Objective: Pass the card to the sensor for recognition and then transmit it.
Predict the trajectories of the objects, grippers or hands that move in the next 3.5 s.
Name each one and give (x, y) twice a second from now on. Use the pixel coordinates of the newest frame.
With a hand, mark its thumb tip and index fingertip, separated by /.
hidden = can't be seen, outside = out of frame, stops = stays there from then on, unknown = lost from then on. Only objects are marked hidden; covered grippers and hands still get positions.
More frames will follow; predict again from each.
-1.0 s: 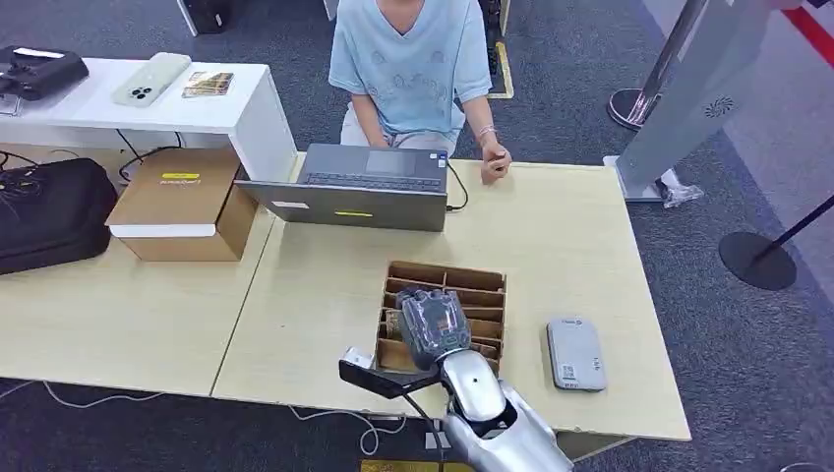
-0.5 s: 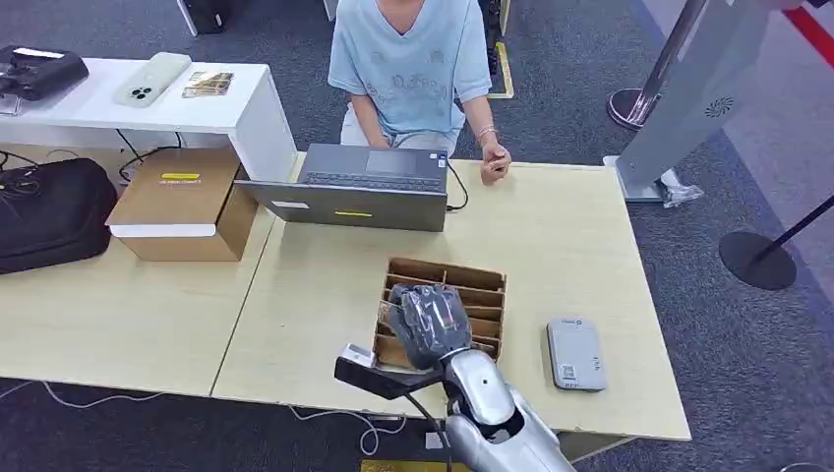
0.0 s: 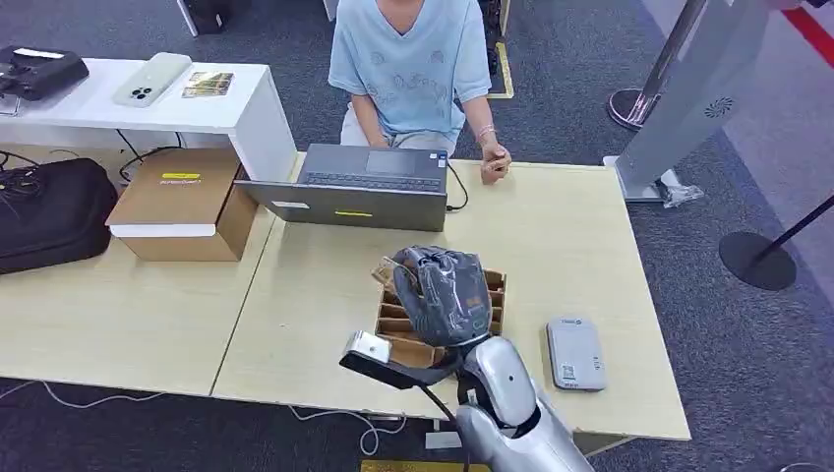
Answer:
small tan card: (390, 274) (379, 183) (383, 111) (412, 119) (416, 122) (421, 125) (421, 125) hidden
robot hand: (397, 272)/(396, 257) (384, 180)/(383, 161) (384, 108)/(381, 87) (414, 117)/(408, 94) (418, 120)/(411, 96) (425, 124)/(419, 99) (431, 115)/(423, 80) (444, 78)/(425, 8)
human hand on the left: (388, 145)/(383, 153) (389, 57)/(384, 57) (395, 4)/(389, 0) (383, 46)/(390, 50) (378, 112)/(376, 128) (416, 123)/(420, 134) (410, 120)/(414, 130) (387, 104)/(387, 117)

